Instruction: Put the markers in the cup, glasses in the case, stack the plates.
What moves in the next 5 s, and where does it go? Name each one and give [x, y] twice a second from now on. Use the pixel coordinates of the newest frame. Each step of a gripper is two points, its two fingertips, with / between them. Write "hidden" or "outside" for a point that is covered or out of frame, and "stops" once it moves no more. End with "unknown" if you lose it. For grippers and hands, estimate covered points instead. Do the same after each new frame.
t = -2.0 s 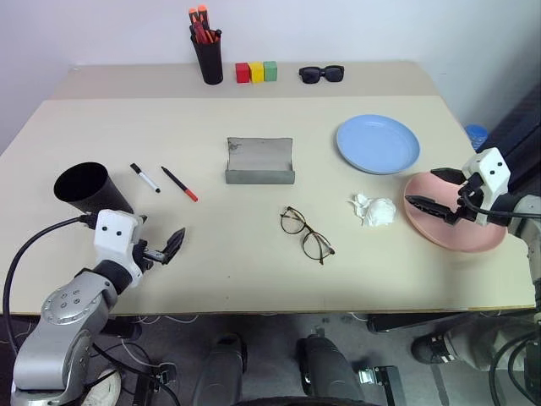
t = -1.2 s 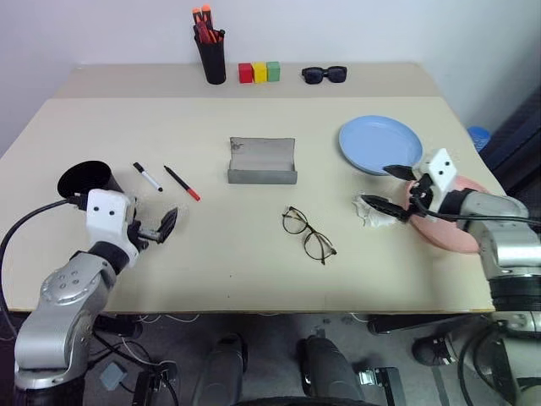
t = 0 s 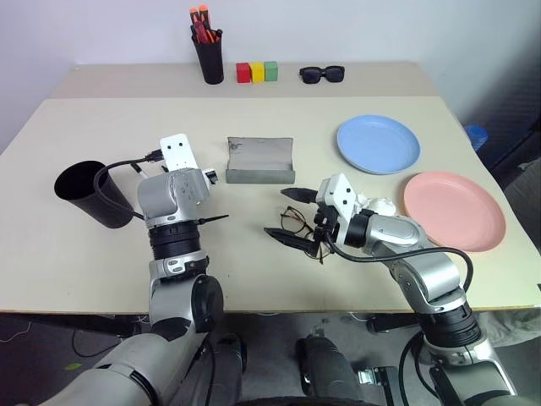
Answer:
black and red pen: hidden hidden hidden [27, 114] [34, 134] hidden hidden hidden hidden hidden hidden
black cup: [93, 194] [93, 194] [93, 194] [94, 193] [96, 190] [96, 190] [90, 194] [81, 199] [74, 201] [63, 203] [60, 204]
left gripper: [167, 186]/[200, 183] [153, 178]/[159, 176] [93, 156]/[98, 154] [49, 151]/[55, 149] [57, 167]/[63, 164] [46, 165]/[80, 147] [78, 163]/[115, 147] [121, 183]/[152, 172] [129, 182]/[161, 173] [135, 176]/[170, 171] [132, 177]/[166, 170]
right gripper: [264, 228]/[280, 190] [266, 221]/[284, 185] [267, 203]/[289, 168] [267, 192]/[290, 158] [265, 191]/[288, 157] [263, 193]/[286, 159] stops

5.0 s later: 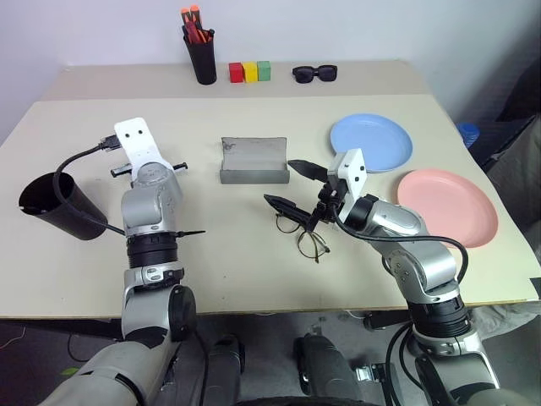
gray glasses case: [260, 161] [260, 161] [260, 161] [260, 161] [260, 161] [260, 161] [260, 161] [258, 161] [255, 161] [252, 161] [231, 178]
left gripper: [132, 176]/[167, 170] [127, 186]/[152, 175] [138, 182]/[143, 179] [115, 169]/[120, 167] [40, 167]/[45, 164] [33, 182]/[39, 179] [35, 190]/[50, 180] [92, 185]/[113, 181] [191, 171]/[209, 187] [239, 171]/[247, 183] [220, 194]/[223, 199]
right gripper: [264, 195]/[287, 162] [257, 203]/[282, 172] [255, 206]/[281, 174] [253, 204]/[276, 169] [249, 200]/[269, 159] [244, 210]/[262, 165] [243, 212]/[260, 167] [262, 214]/[280, 171] [294, 217]/[311, 178] [310, 220]/[329, 182] [304, 226]/[320, 190]

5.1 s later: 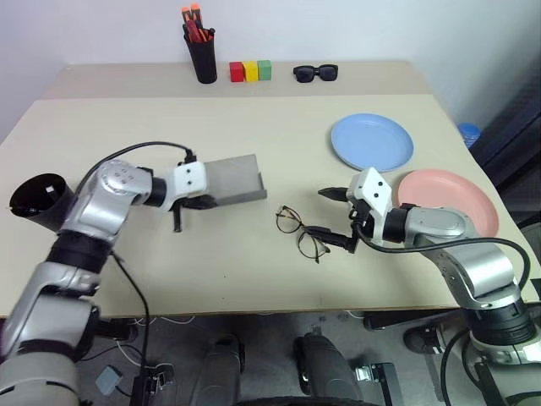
gray glasses case: [227, 182] [226, 210] [232, 215] [232, 215] [232, 215] [232, 215] [232, 215] [232, 215] [232, 215] [232, 216] [232, 222]
round-framed eyeglasses: [306, 234] [306, 234] [305, 234] [303, 229] [297, 220] [262, 214] [234, 210] [232, 215] [230, 221] [228, 224] hidden
left gripper: [215, 199]/[218, 204] [209, 220]/[210, 234] [216, 214]/[216, 244] [202, 228]/[208, 260] [178, 244]/[192, 272] [172, 244]/[190, 268] [167, 241]/[188, 264] [184, 210]/[198, 225] [201, 178]/[207, 186] [219, 171]/[221, 174] [222, 187]/[225, 191]
right gripper: [302, 228]/[318, 192] [299, 229]/[317, 203] [296, 228]/[310, 209] [301, 223]/[304, 219] [298, 215]/[300, 210] [262, 209]/[264, 205] [233, 206]/[235, 201] [252, 211]/[256, 195] [270, 217]/[277, 190] [293, 219]/[304, 186] [317, 203]/[327, 178]

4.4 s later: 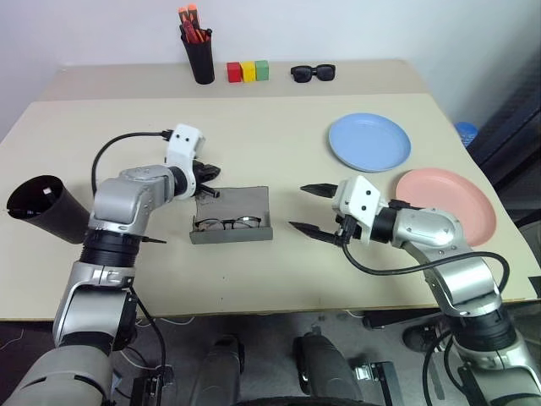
gray glasses case: [232, 215] [232, 221] [232, 227] [232, 232] stops
blue plate: [374, 144] [373, 143] [371, 143] [371, 142] [412, 168] [453, 194] [457, 200] [453, 202] stops
crumpled white tissue: [373, 210] [372, 208] [372, 207] [371, 203] [369, 204] [367, 205] [367, 204] [369, 203] [369, 201] [440, 181] [427, 208]
left gripper: [218, 167]/[221, 171] [222, 184]/[224, 187] [225, 201]/[227, 204] [232, 216]/[233, 219] [240, 218]/[243, 222] [249, 221]/[252, 224] [254, 221]/[257, 224] [256, 219]/[258, 223] [257, 218]/[259, 222] [241, 220]/[243, 223] [197, 199]/[200, 202]
right gripper: [288, 222]/[300, 188] [312, 206]/[322, 180] [336, 189]/[344, 171] [358, 173]/[362, 167] [403, 201]/[407, 195] [448, 230]/[452, 224] [436, 231]/[440, 224] [402, 220]/[406, 213] [375, 210]/[379, 204] [449, 190]/[452, 184] [411, 202]/[432, 173]

